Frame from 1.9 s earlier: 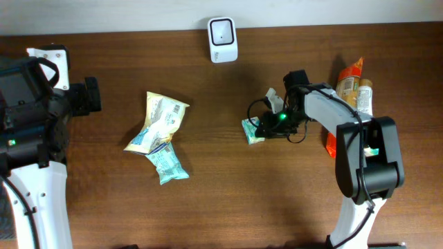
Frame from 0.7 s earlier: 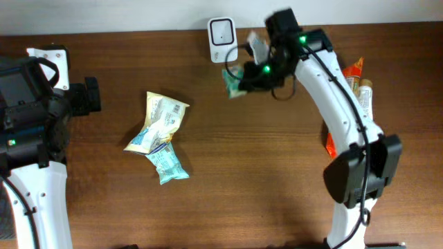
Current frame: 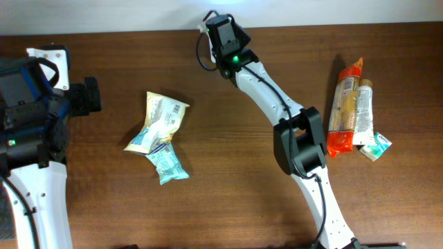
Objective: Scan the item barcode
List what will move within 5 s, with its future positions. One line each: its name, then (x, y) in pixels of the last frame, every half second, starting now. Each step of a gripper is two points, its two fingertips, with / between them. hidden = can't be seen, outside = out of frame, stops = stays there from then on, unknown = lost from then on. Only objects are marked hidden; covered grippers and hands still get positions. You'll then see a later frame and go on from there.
small teal tissue pack: hidden hidden (284, 73) (313, 104) (320, 112) stops
teal wipes packet: (166, 163) (166, 163) (166, 163) (166, 163) (166, 163) (167, 164) (190, 157) (218, 149) (217, 149) (215, 151) (226, 129)
robot's right gripper: (233, 34)/(233, 33) (231, 34)/(231, 34) (257, 68)/(258, 68) (314, 113)/(329, 115) (232, 94)/(257, 95) (163, 161)/(163, 161) (200, 154)/(203, 154) (222, 139)/(245, 137) (248, 110)/(266, 111) (218, 147)/(232, 148) (226, 134)/(226, 134)

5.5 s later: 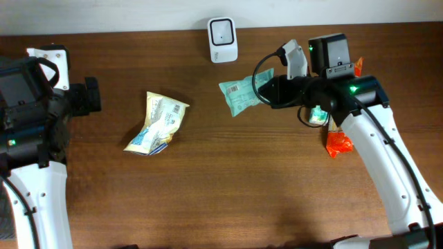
teal wipes packet: (246, 92) (227, 19) (232, 18) (224, 12) (226, 15) (259, 45) (309, 95) (341, 122) stops
robot's right gripper: (260, 90)/(261, 90) (233, 24)/(233, 23) (235, 19)/(235, 19) (224, 17)/(224, 17) (231, 15)/(231, 14) (238, 6)/(238, 6) (296, 94)/(296, 94) (348, 117)/(368, 127) (311, 72)/(338, 76) (153, 135)/(174, 132) (171, 153)/(171, 153)

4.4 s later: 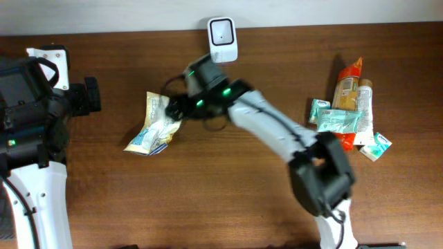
cream snack bag: (159, 124) (157, 128) (156, 127) (151, 129) (150, 129) (171, 129) (176, 129) (189, 130) (205, 131) (217, 122) (224, 99)
robot's right gripper: (165, 116)/(187, 113) (163, 152)/(165, 151) (157, 146)/(171, 142) (160, 134)/(160, 134) (149, 140)/(149, 140) (184, 119)/(196, 116) (197, 116)/(224, 120) (176, 139)/(187, 141) (226, 135)/(236, 130) (213, 126)/(233, 131) (222, 120)/(222, 120)

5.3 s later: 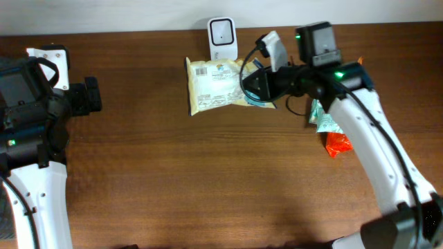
teal wipes packet: (339, 121) (339, 121) (339, 121) (339, 121) (339, 121) (339, 121) (339, 121) (335, 120) (326, 122) stops
cream snack bag: (228, 85) (231, 56) (233, 28) (237, 18) (241, 14) (241, 12) (262, 31) (328, 77) (363, 101) (366, 103) (367, 104)
robot's right gripper: (244, 84)/(244, 84) (256, 65)/(256, 65) (242, 15)/(242, 15) (246, 12)/(246, 12) (245, 12)/(245, 12) (247, 9)/(247, 9) outside (376, 89)/(377, 89) (375, 100)/(393, 112) (312, 69)/(352, 52) (292, 79)/(332, 55)

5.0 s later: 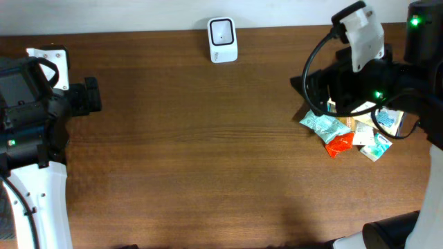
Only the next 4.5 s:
robot's left gripper: (46, 85)/(92, 82) (46, 85)/(92, 82) (46, 85)/(92, 82) (46, 85)/(92, 82) (46, 85)/(92, 82) (77, 124)/(122, 122) (103, 157)/(143, 158) stops
robot's right gripper: (292, 79)/(332, 55) (322, 90)/(368, 74) (306, 148)/(345, 137) (302, 156)/(338, 144) stops

